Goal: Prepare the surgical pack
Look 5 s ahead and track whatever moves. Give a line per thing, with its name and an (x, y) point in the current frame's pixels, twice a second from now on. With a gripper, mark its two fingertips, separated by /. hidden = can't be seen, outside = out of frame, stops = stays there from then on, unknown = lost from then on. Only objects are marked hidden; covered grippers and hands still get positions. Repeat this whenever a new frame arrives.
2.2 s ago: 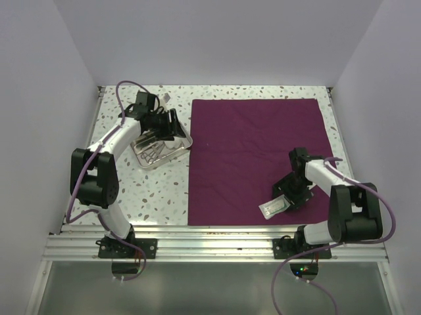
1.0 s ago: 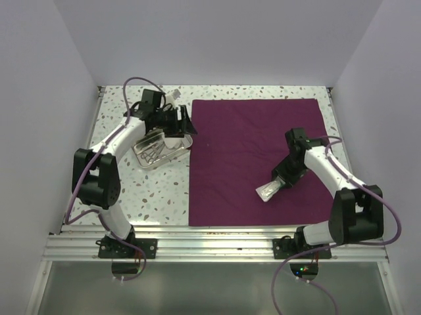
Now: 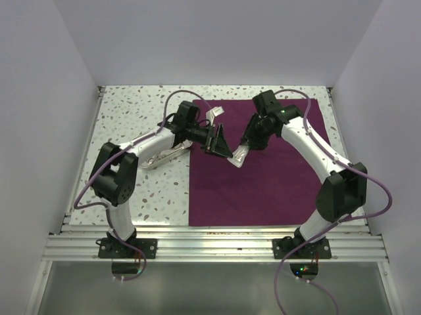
white sealed packet: (240, 154) (236, 150) (211, 148) (186, 146) (164, 145) (163, 146) (162, 147) (162, 148) (162, 148) (166, 144) (190, 146)
steel tray: (162, 145) (162, 145) (162, 145) (162, 145) (162, 145) (162, 145) (162, 145) (162, 145) (162, 145) (167, 140) (198, 136)
white gauze pad: hidden hidden hidden hidden (173, 140) (173, 140) (173, 140) (173, 140) (173, 140) (179, 136) (210, 133)
steel surgical instruments: (153, 149) (153, 149) (153, 149) (153, 149) (153, 149) (153, 149) (153, 149) (153, 149) (153, 149) (158, 144) (187, 139)
robot's left gripper: (226, 156)/(232, 155) (230, 158)/(230, 158) (176, 147)/(176, 147) (159, 145)/(159, 145) (161, 152)/(161, 152) (141, 138)/(155, 143) (122, 156)/(134, 153) (133, 159)/(141, 155) (138, 157)/(138, 157) (137, 150)/(138, 150) (173, 146)/(174, 146)
robot's right gripper: (242, 144)/(250, 148) (235, 140)/(246, 146) (238, 144)/(258, 147) (238, 157)/(258, 157) (239, 156)/(258, 157) (239, 156)/(259, 157) (239, 156)/(259, 157) (240, 158)/(259, 159) (240, 158)/(260, 159) (241, 156)/(260, 158) (274, 152)/(284, 157)

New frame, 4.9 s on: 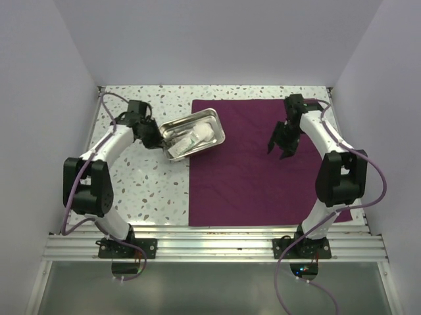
white sealed packet: (184, 145) (222, 152) (246, 163) (249, 167) (249, 167) (249, 167) (223, 156) (209, 150) (207, 149) (202, 144) (200, 144)
steel tray: (191, 135) (231, 140) (256, 152) (257, 157) (257, 157) (257, 157) (233, 149) (221, 144) (219, 144) (214, 141) (213, 141)
purple cloth: (263, 163) (263, 163) (263, 163) (263, 163) (263, 163) (263, 163) (244, 162) (232, 162) (229, 161) (224, 159) (224, 158)
white gauze pad: (204, 132) (242, 138) (264, 149) (267, 155) (267, 155) (267, 155) (246, 152) (234, 151) (232, 150) (226, 150) (225, 149)
steel surgical instruments: (180, 138) (220, 144) (245, 156) (247, 160) (247, 160) (247, 160) (223, 147) (211, 141) (210, 140) (206, 136) (204, 136)
robot's left gripper: (166, 145)/(166, 145) (203, 152)/(204, 152) (231, 165)/(232, 165) (230, 169)/(242, 163) (205, 152)/(205, 152) (210, 172)/(210, 172) (196, 149)/(196, 149) (169, 133)/(169, 133) (165, 153)/(165, 153) (159, 139)/(159, 139) (154, 147)/(156, 146)
robot's right gripper: (269, 153)/(280, 158) (290, 146)/(295, 150) (290, 143)/(296, 147) (294, 136)/(300, 141) (298, 146)/(300, 147) (295, 169)/(295, 169) (264, 179)/(264, 179) (259, 163)/(259, 164) (263, 174)/(264, 175) (249, 173)/(251, 174) (255, 151)/(274, 154)

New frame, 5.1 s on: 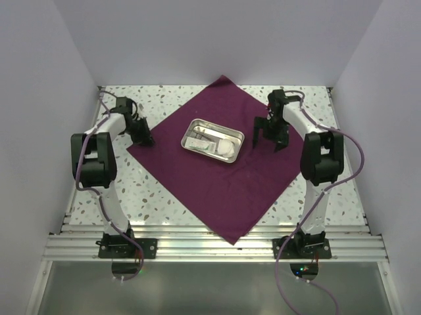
white sealed packet: (200, 144) (200, 144) (200, 144) (199, 146) (221, 146) (226, 157) (222, 163) (220, 165) stops
steel tray: (212, 140) (212, 140) (212, 140) (210, 140) (228, 138) (231, 147) (226, 153) (225, 155) stops
white gauze pad: (225, 148) (225, 148) (225, 148) (224, 146) (244, 144) (247, 151) (243, 155) stops
steel surgical instruments: (204, 136) (204, 136) (204, 136) (201, 138) (218, 137) (220, 148) (215, 154) (214, 156) stops
robot's left gripper: (152, 145)/(155, 144) (160, 134)/(162, 132) (161, 130)/(163, 128) (162, 128)/(163, 127) (162, 129)/(163, 128) (162, 138)/(163, 137) (162, 138)/(163, 137) (162, 138)/(164, 137) (168, 150)/(168, 150) (167, 153)/(167, 153) (159, 149)/(160, 148)
robot's right gripper: (254, 147)/(274, 151) (230, 138)/(247, 143) (231, 144)/(242, 147) (236, 144)/(237, 144) (256, 136)/(257, 136) (256, 145)/(256, 145) (249, 149)/(250, 149) (246, 149)/(252, 149) (263, 136)/(271, 139) (267, 156)/(267, 156) (257, 151)/(277, 155)

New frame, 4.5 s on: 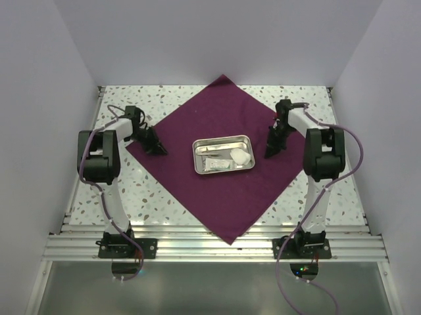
purple cloth: (224, 158) (223, 158) (222, 158) (222, 157) (222, 157) (222, 154) (222, 144) (222, 135) stops
robot's left gripper: (166, 153)/(166, 153) (158, 145)/(159, 144) (145, 143)/(162, 134) (154, 157)/(170, 148) (159, 158)/(176, 151) (154, 159)/(172, 150) (150, 150)/(168, 141) (146, 148)/(164, 136) (156, 146)/(173, 136) (157, 141)/(174, 132) (158, 145)/(175, 135)
robot's right gripper: (265, 157)/(266, 157) (257, 152)/(279, 157) (244, 209)/(263, 214) (231, 228)/(248, 234) (228, 224)/(240, 232) (229, 225)/(230, 225) (232, 166)/(232, 166) (226, 125)/(226, 125) (222, 120)/(223, 120) (225, 125)/(225, 125) (224, 129)/(225, 129)

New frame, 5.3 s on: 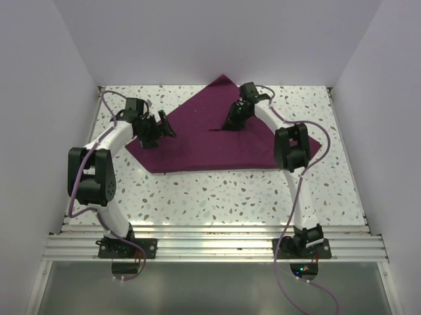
purple cloth: (222, 133) (222, 133) (222, 133) (222, 133) (222, 133) (222, 133) (223, 133) (225, 133) (227, 133) (232, 132) (237, 132)
robot's left gripper: (159, 145)/(175, 136) (155, 145)/(172, 135) (128, 144)/(147, 135) (112, 153)/(131, 143) (121, 152)/(137, 143) (125, 145)/(139, 138) (136, 144)/(137, 144) (138, 144)/(138, 144) (147, 130)/(147, 130) (158, 124)/(158, 124) (189, 108)/(189, 108)
robot's right gripper: (223, 129)/(226, 131) (220, 111)/(230, 117) (221, 119)/(225, 121) (195, 135)/(197, 135) (181, 150)/(182, 150) (183, 159)/(183, 159) (182, 161)/(182, 161) (183, 163)/(183, 163) (183, 167)/(183, 167) (184, 159)/(184, 159) (252, 131)/(252, 131)

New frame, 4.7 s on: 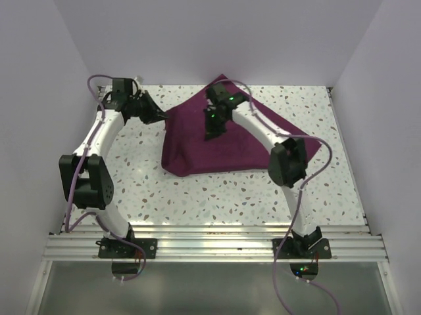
purple cloth: (234, 132) (239, 131) (243, 131) (243, 131) (243, 131) (243, 131) (243, 131) (243, 131) (243, 131) (242, 131) (234, 129)
robot's left gripper: (168, 117)/(168, 117) (203, 110)/(203, 110) (225, 112)/(225, 112) (233, 118)/(233, 118) (237, 127)/(237, 127) (236, 128)/(243, 122) (211, 116)/(221, 112) (183, 137)/(194, 135) (180, 133)/(192, 131) (179, 129)/(191, 127) (173, 132)/(185, 128)
robot's right gripper: (206, 140)/(206, 140) (253, 141)/(253, 141) (252, 149)/(252, 149) (253, 139)/(253, 139) (267, 137)/(267, 137) (268, 138)/(268, 138) (277, 137)/(287, 143) (305, 143)/(317, 151) (311, 142)/(323, 150) (312, 141)/(312, 141) (276, 107)/(276, 107)

